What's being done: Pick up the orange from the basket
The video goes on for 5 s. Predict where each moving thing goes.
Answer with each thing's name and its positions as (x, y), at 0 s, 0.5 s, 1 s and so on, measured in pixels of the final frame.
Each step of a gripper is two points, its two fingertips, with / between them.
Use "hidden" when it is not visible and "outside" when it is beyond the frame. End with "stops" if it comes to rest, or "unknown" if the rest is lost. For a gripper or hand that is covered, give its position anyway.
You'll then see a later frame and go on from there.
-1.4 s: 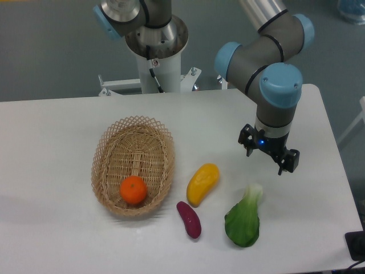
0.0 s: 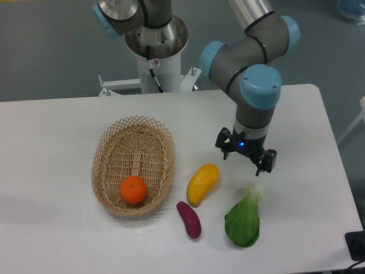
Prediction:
orange: (133, 190) (133, 190) (133, 190) (133, 190) (133, 190) (133, 190) (134, 195) (151, 192) (174, 188) (198, 184) (221, 182)
gripper: (257, 173)/(227, 158) (229, 181)/(199, 168) (192, 189)/(160, 181) (163, 193)/(132, 185) (149, 191)/(119, 183) (148, 195)/(119, 188) (141, 197)/(131, 194) (151, 199)/(140, 195) (182, 191)/(170, 188) (203, 188)/(190, 184) (233, 187)/(220, 182)

